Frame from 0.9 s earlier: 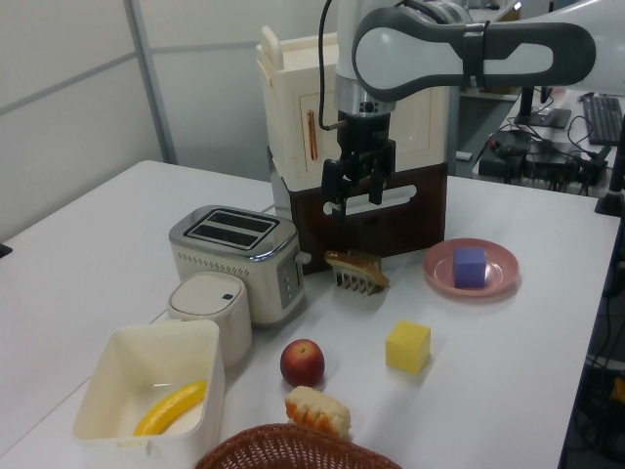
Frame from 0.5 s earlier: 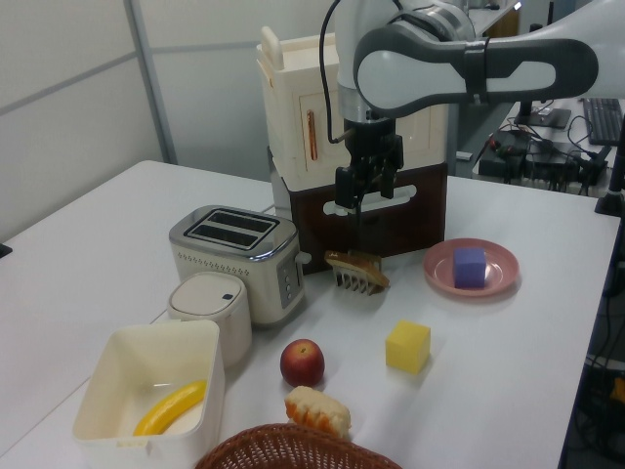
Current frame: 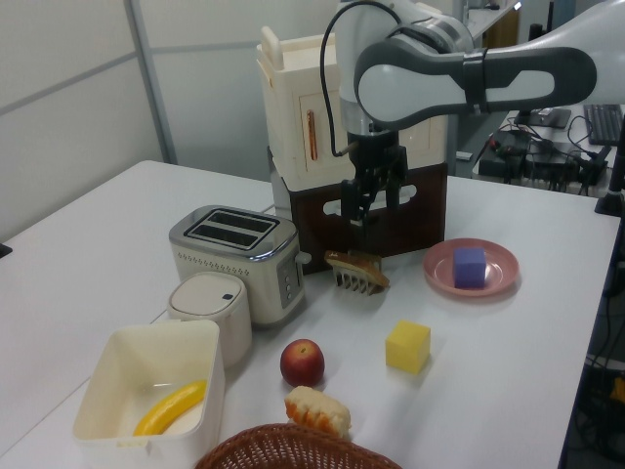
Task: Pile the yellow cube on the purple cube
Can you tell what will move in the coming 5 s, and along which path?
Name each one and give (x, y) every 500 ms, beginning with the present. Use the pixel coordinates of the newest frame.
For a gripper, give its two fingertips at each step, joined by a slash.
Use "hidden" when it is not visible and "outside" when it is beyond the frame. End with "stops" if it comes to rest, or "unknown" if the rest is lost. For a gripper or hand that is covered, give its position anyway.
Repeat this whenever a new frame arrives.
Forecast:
yellow cube: (408, 347) (408, 347) (408, 347) (408, 347) (408, 347) (408, 347) (408, 347) (409, 346) (413, 332) (419, 288) (433, 249)
gripper: (393, 209)/(363, 235) (420, 251)/(393, 280) (427, 279)/(407, 311) (425, 294)/(406, 326) (413, 318)/(392, 350) (414, 322)/(393, 354) (419, 318)/(398, 349) (422, 322)/(403, 354) (419, 331)/(407, 353) (421, 283)/(403, 301) (447, 241)/(423, 254)

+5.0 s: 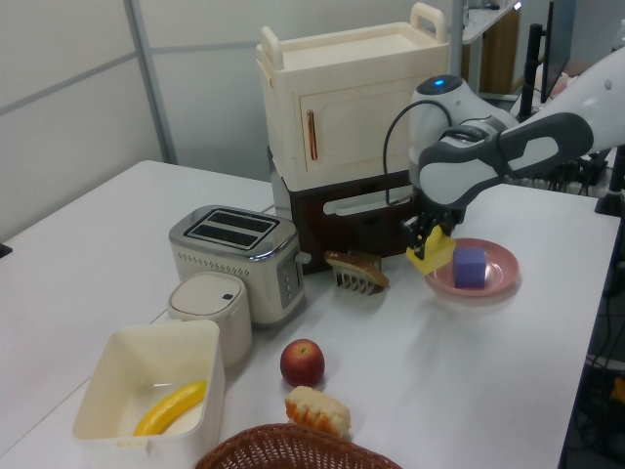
yellow cube: (431, 250) (462, 232) (475, 232) (475, 236) (475, 235) (475, 240) stops
gripper: (445, 243)/(422, 256) (478, 228)/(454, 238) (488, 227)/(464, 238) (486, 235)/(463, 246) (489, 232)/(465, 242) (489, 235)/(465, 245) (494, 232)/(459, 246) (491, 228)/(456, 243) (475, 199)/(437, 212) (389, 188)/(351, 208) (360, 226)/(323, 253)

